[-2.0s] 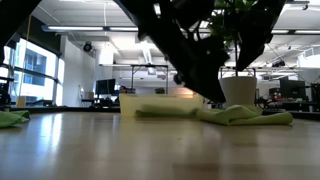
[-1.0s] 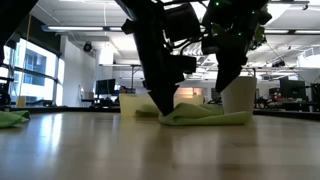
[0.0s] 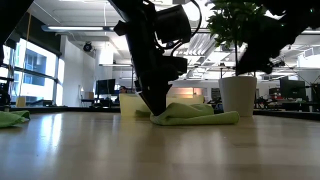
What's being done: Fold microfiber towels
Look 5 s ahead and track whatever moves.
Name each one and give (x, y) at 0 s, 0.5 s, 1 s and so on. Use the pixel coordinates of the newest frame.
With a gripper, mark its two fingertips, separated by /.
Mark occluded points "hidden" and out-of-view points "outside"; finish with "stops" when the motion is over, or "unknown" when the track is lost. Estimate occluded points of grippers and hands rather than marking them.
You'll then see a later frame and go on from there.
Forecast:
green microfiber towel: (193, 115) (193, 115) (193, 115) (193, 116) (196, 114) (199, 113) stops
robot's left gripper: (157, 126)/(160, 129) (157, 127)/(160, 128) (157, 127)/(162, 128) (157, 127)/(162, 128) (157, 126)/(162, 127) (158, 124)/(164, 125) (149, 95)/(155, 92) (132, 96)/(140, 94) (129, 95)/(140, 93) (130, 95)/(141, 93) (150, 93)/(162, 88)
robot's right gripper: (235, 71)/(237, 76) (224, 79)/(223, 89) (204, 96)/(202, 101) (191, 110)/(190, 114) (216, 106)/(212, 113) (246, 112)/(241, 118) (236, 79)/(234, 86) (268, 69)/(260, 79) (260, 66)/(256, 72) (248, 51)/(249, 60) (251, 60)/(252, 70)

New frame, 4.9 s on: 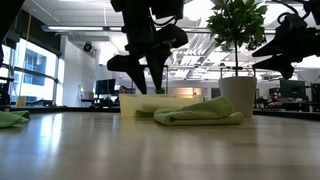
green microfiber towel: (201, 113) (201, 113) (201, 113) (201, 113) (201, 113) (201, 113) (201, 113) (202, 113) (192, 109) (171, 98) (169, 88)
robot's left gripper: (145, 94)/(157, 90) (165, 89)/(178, 83) (192, 75)/(204, 65) (176, 81)/(195, 69) (151, 99)/(174, 94) (155, 109)/(176, 103) (167, 119)/(186, 117) (173, 122)/(180, 122) (183, 109)/(183, 109) (174, 80)/(175, 80) (167, 78)/(168, 78)
robot's right gripper: (251, 57)/(251, 67) (252, 64)/(252, 72) stops

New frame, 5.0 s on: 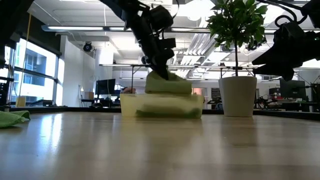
green microfiber towel: (169, 88) (164, 96) (164, 99) (163, 101) stops
green microfiber towel: (11, 119) (11, 119) (11, 119) (11, 119) (11, 119) (11, 119) (39, 117) (74, 115) (106, 113) (125, 111) (140, 110)
robot's left gripper: (167, 78)/(168, 78) (164, 86)/(164, 86) (156, 88)/(159, 89) (132, 64)/(136, 63) (45, 52)/(44, 52) outside outside (22, 130)/(28, 136) (167, 114)/(178, 109) (236, 54)/(247, 39) (213, 31)/(226, 4)
robot's right gripper: (251, 65)/(252, 73) (251, 65)/(252, 73) (251, 65)/(252, 73) (251, 65)/(252, 73) (251, 65)/(252, 73) (251, 65)/(252, 73) (251, 66)/(252, 73) (251, 65)/(252, 73) (251, 66)/(252, 73) (251, 65)/(252, 73) (246, 46)/(247, 57)

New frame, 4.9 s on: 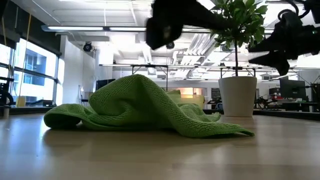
green microfiber towel: (140, 110) (140, 110) (140, 110) (140, 110) (140, 110) (140, 110) (139, 110) (146, 100) (153, 86) (161, 82) (170, 80)
robot's left gripper: (230, 28)/(244, 1) (172, 24)/outside (107, 30)/(105, 5) (70, 28)/(62, 6) outside outside outside (36, 27)/(15, 14) (115, 29)/(115, 27) (153, 14)/(160, 9) (164, 19)/(171, 16)
robot's right gripper: (248, 54)/(248, 63) (241, 29)/(239, 42) (230, 31)/(226, 43) (271, 16)/(251, 35) (257, 51)/(232, 67) (235, 119)/(211, 121) (217, 136)/(211, 134) (209, 74)/(209, 74) (176, 26)/(176, 26) (175, 7)/(175, 7) (180, 0)/(180, 0)

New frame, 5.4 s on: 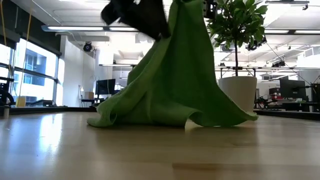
green microfiber towel: (171, 82) (169, 83) (166, 83) (165, 79) (169, 68) (173, 57) (167, 56) (158, 78) (157, 97) (155, 104) (152, 111)
robot's left gripper: (161, 40)/(169, 37) (139, 90)/(147, 87) (110, 119)/(115, 120) (110, 61)/(110, 61) outside outside (121, 12)/(121, 12) (100, 44)/(100, 44) (27, 59)/(27, 59) (98, 82)/(98, 82) (90, 103)/(90, 103)
robot's right gripper: (184, 2)/(184, 2) (184, 4)/(184, 4) (181, 2)/(181, 2) outside outside outside (216, 10)/(216, 10) (237, 51)/(237, 51) (303, 44)/(303, 44) (253, 99)/(253, 99) (232, 100)/(232, 100)

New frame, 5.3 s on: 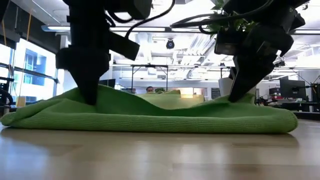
green microfiber towel: (150, 115) (145, 117) (137, 117) (135, 118) (134, 119) (132, 121) (129, 122) (128, 121) (140, 120) (160, 120) (158, 120)
robot's left gripper: (91, 104)/(91, 105) (88, 112)/(88, 113) (80, 109)/(80, 109) (80, 101)/(78, 106) (55, 94)/(47, 99) (35, 103)/(20, 105) (29, 121)/(13, 123) (37, 113)/(23, 116) (48, 89)/(36, 90) (76, 91)/(66, 89) (45, 115)/(35, 117)
robot's right gripper: (230, 101)/(229, 102) (230, 94)/(229, 97) (228, 111)/(228, 113) (223, 124)/(223, 125) (222, 124)/(222, 124) (226, 110)/(225, 113) (229, 133)/(228, 134) (235, 138)/(232, 137) (249, 131)/(245, 129) (241, 108)/(239, 108) (246, 133)/(244, 132)

